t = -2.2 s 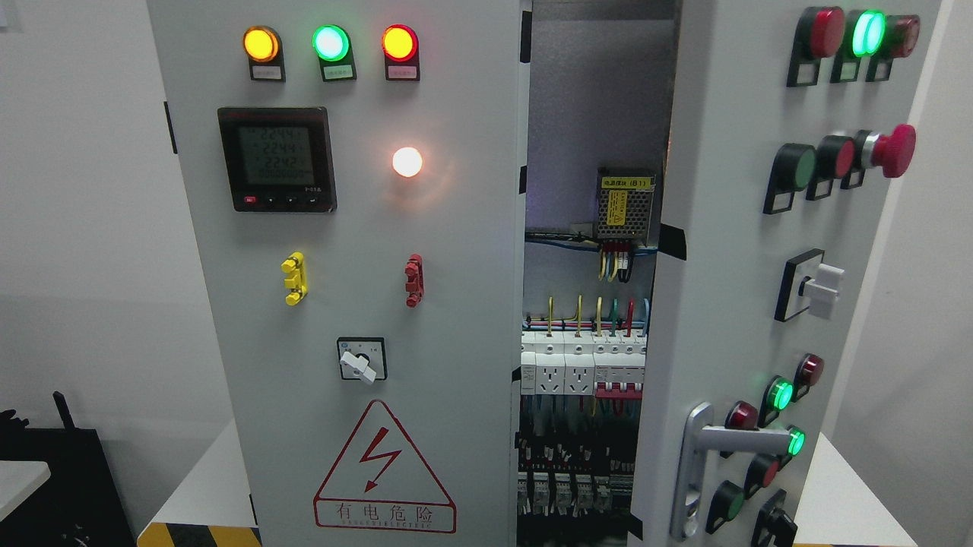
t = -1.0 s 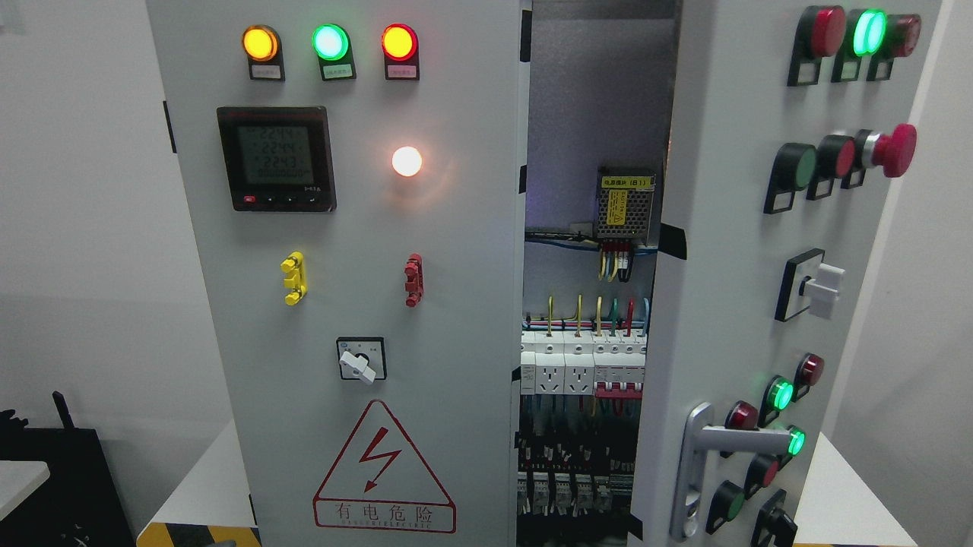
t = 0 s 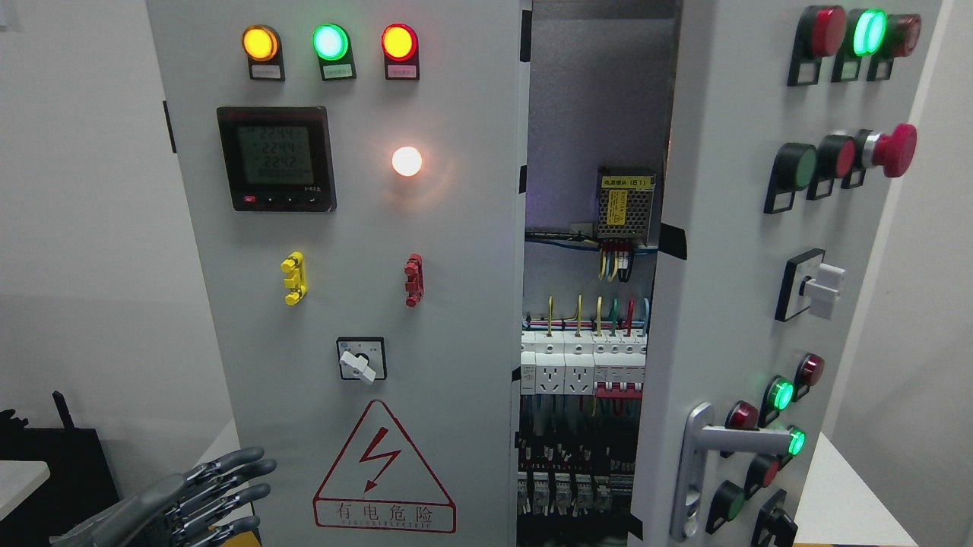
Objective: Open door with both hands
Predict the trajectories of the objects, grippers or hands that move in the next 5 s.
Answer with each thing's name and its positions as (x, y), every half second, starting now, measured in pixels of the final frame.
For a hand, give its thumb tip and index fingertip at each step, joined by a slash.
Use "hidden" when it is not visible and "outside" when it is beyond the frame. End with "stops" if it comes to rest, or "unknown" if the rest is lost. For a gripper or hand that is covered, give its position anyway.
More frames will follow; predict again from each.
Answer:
left robot hand: (181, 482)/(261, 453) (196, 474)/(277, 448) (216, 431)/(305, 411) (226, 369)/(327, 360) (246, 325)/(353, 327) (292, 300)/(395, 312) (351, 280)/(446, 303) (415, 270)/(500, 298) (474, 257)/(559, 289) (515, 248)/(605, 286) (533, 232)/(631, 280)

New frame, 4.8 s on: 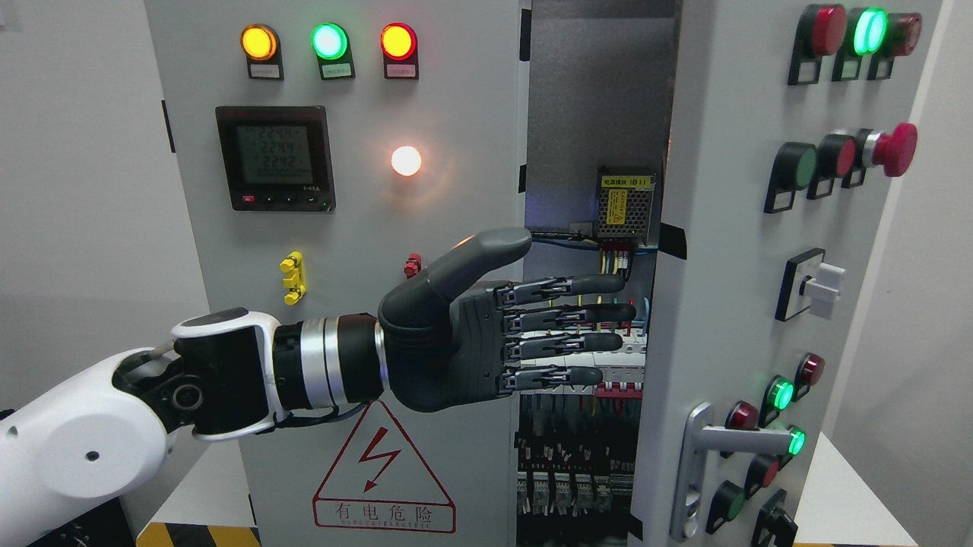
grey cabinet door with handle and push buttons: (781, 270) (781, 270) (791, 272) (804, 275) (830, 281) (867, 288) (903, 295) (920, 299) (934, 302) (944, 304) (952, 304)
left robot hand: (528, 239)/(622, 283) (541, 222)/(646, 275) (569, 207)/(676, 261) (629, 210)/(718, 270) (715, 218)/(789, 278) (817, 231)/(881, 286) (919, 243)/(971, 293) (953, 253)/(971, 310) (971, 257)/(971, 322) (971, 278)/(971, 336) (971, 341)/(971, 384)

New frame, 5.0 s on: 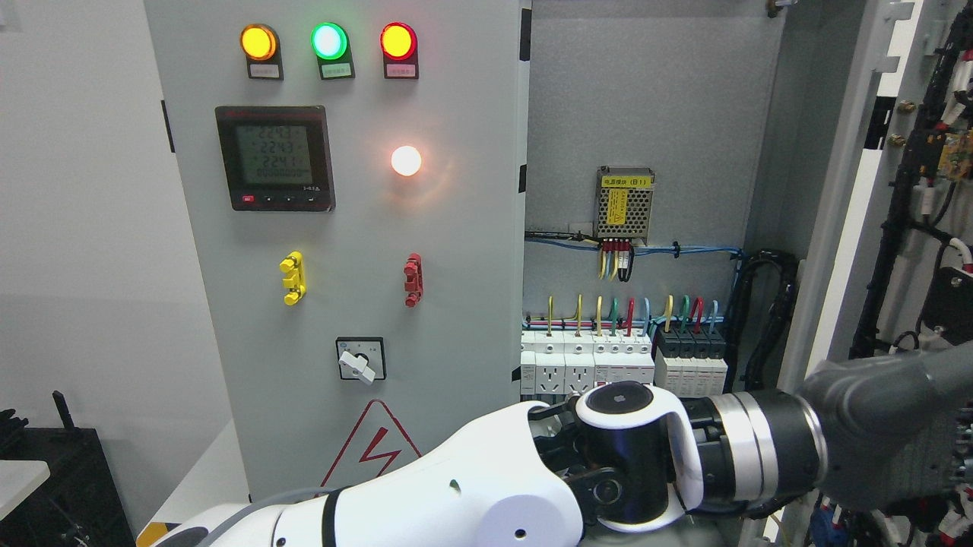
left robot hand: (971, 342)/(971, 384) (971, 390)/(971, 428) (971, 392)/(971, 428) (951, 367)/(968, 396) (820, 329)/(865, 351) (644, 370)/(696, 385) (575, 428)/(628, 439) outside outside outside outside

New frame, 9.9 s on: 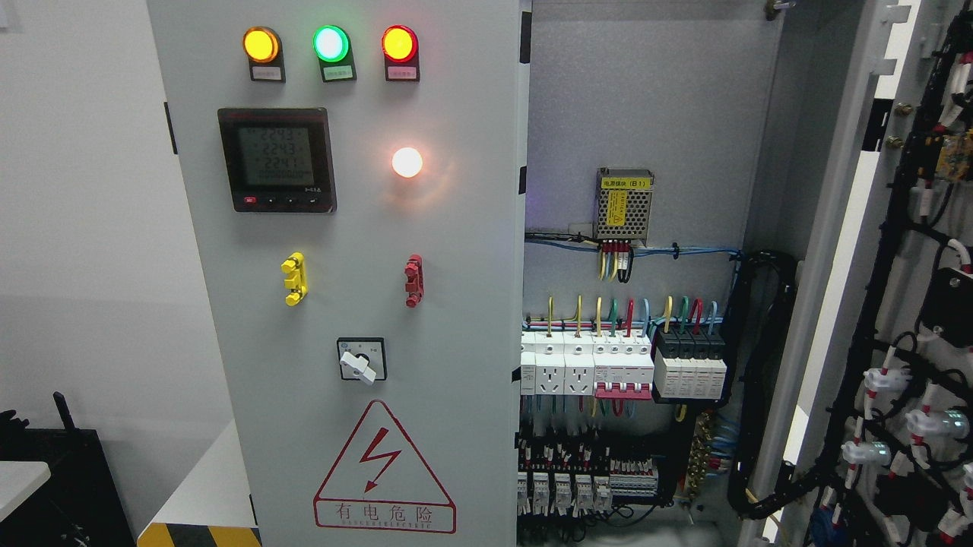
right robot hand: outside outside outside outside (590, 545)/(579, 539) (579, 545)/(570, 503) (566, 523)/(557, 479) (552, 498)/(543, 455) (539, 476)/(530, 438) (536, 463)/(528, 429) (540, 453)/(533, 422)

